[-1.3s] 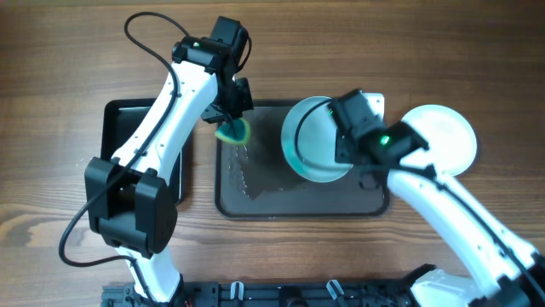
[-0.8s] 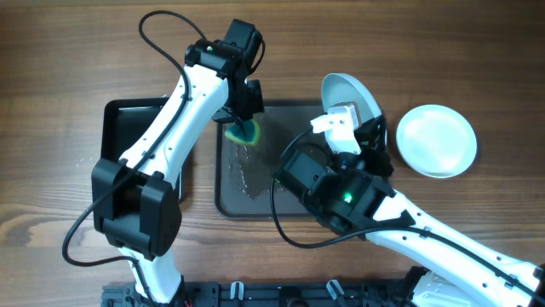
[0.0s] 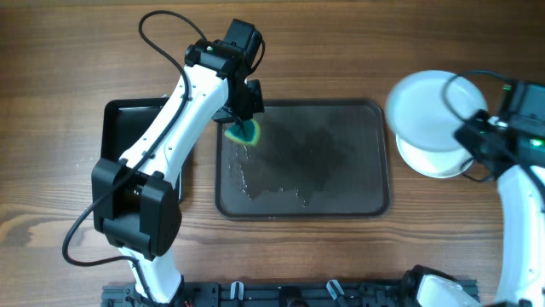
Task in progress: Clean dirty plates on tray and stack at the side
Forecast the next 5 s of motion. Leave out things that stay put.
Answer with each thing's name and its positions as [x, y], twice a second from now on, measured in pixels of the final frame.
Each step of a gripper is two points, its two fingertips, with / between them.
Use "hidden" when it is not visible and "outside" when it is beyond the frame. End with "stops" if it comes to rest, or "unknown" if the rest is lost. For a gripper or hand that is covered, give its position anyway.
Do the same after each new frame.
pale blue plate: [435, 111] [441, 140] [436, 139] stops
green and yellow sponge: [243, 131] [215, 136] [156, 148] [148, 151] stops
robot's left gripper: [245, 115]/[246, 115] [239, 116]/[239, 116] [149, 145]/[154, 144] [125, 103]/[174, 94] [126, 103]/[174, 94] [126, 103]/[174, 94] [126, 103]/[174, 94] [146, 141]/[195, 147] [158, 161]/[204, 170] stops
robot's right gripper: [472, 136]/[472, 136] [454, 139]/[466, 153] [397, 123]/[417, 132] [425, 133]/[475, 141] [415, 132]/[468, 128] [379, 162]/[424, 153] stops

